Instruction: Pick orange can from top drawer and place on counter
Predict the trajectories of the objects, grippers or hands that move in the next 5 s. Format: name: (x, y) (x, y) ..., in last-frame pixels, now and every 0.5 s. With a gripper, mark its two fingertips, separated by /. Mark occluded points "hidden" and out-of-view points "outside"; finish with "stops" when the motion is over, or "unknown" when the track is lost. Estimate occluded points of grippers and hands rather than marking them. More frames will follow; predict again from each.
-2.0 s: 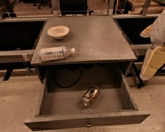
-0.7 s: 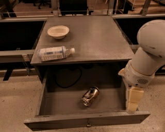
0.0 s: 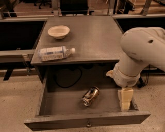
robot gripper: (106, 75)/(124, 111) (102, 75)/(123, 111) (101, 76)/(124, 111) (95, 77)/(121, 108) (85, 83)/(116, 104) (84, 83)/(116, 104) (83, 83)/(113, 103) (83, 86)/(109, 105) (83, 88)/(104, 105) (86, 89)/(102, 102) (89, 89)/(99, 99)

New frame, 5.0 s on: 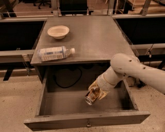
orange can: (93, 95) (98, 89) (102, 80) (103, 76) (105, 70) (107, 65) (110, 54) (110, 52) (109, 52) (105, 46) (101, 40)
robot gripper: (89, 89)/(99, 99) (93, 83)/(103, 94) (97, 75)/(107, 86) (98, 69)/(108, 81) (100, 64)/(109, 76) (102, 57)/(110, 71) (107, 46)/(113, 61) (107, 44)/(114, 59) (106, 44)/(113, 58) (103, 39)/(108, 52) (99, 34)/(103, 46)

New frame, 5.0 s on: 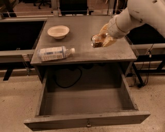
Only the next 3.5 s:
orange can: (101, 40) (101, 41) (100, 43) (101, 42) (101, 44) (101, 46) stops
robot gripper: (99, 34)/(103, 46) (99, 34)/(102, 47) (99, 36)/(101, 48) (99, 35)/(101, 48) (99, 30)/(104, 52) (100, 23)/(107, 55) (103, 21)/(108, 53) (106, 18)/(111, 51)

